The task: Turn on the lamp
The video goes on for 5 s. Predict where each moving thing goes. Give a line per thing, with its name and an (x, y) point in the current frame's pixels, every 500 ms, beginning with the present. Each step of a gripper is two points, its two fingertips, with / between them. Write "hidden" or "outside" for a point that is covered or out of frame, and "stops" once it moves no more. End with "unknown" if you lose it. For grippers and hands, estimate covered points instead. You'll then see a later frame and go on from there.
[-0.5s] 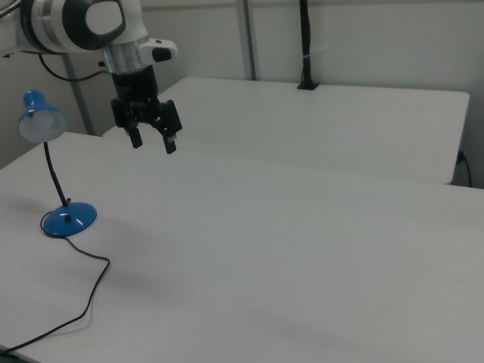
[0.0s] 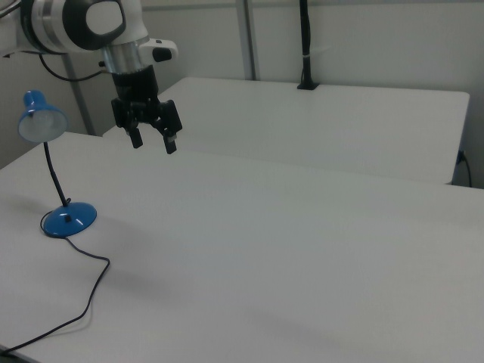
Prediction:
gripper: (171, 152)/(140, 148) (173, 154)/(144, 150) (162, 158)/(157, 158) (150, 171)/(149, 171) (110, 204)/(109, 204) (78, 214)/(78, 214) (69, 217)/(69, 217) (67, 213)/(67, 213) (67, 212)/(67, 212) (63, 213)/(62, 213) (64, 217)/(64, 217)

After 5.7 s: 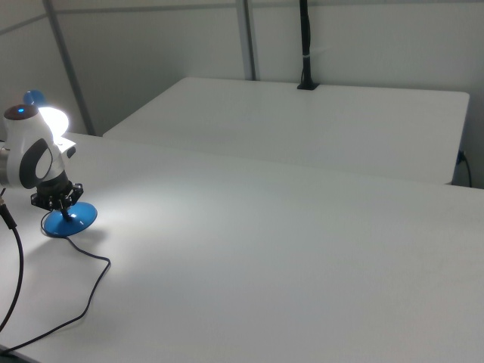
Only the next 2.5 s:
gripper: (66, 215)/(66, 216) (68, 215)/(68, 216) (86, 215)/(86, 216) (126, 188)/(126, 188) (157, 165)/(141, 163) (175, 157)/(146, 152)

